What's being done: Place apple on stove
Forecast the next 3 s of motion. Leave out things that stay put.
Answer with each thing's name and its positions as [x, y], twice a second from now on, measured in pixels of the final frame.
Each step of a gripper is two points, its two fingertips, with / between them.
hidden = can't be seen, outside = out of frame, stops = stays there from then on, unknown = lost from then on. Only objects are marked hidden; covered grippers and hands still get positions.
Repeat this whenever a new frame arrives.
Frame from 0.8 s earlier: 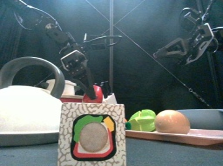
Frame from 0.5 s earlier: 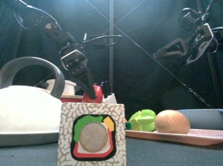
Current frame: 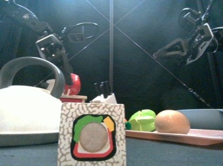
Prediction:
red apple: [70, 84] [47, 89] [33, 91] hidden hidden hidden hidden
left gripper: [69, 85]/[73, 84] [45, 89]/[51, 88] [31, 96]/[39, 95] [30, 105]/[41, 102] [28, 106]/[43, 102] [28, 101]/[44, 97] [29, 95]/[41, 94]
right gripper: [154, 55]/[156, 58] [151, 58]/[153, 61] [148, 61]/[150, 63] [146, 62]/[149, 64] stops

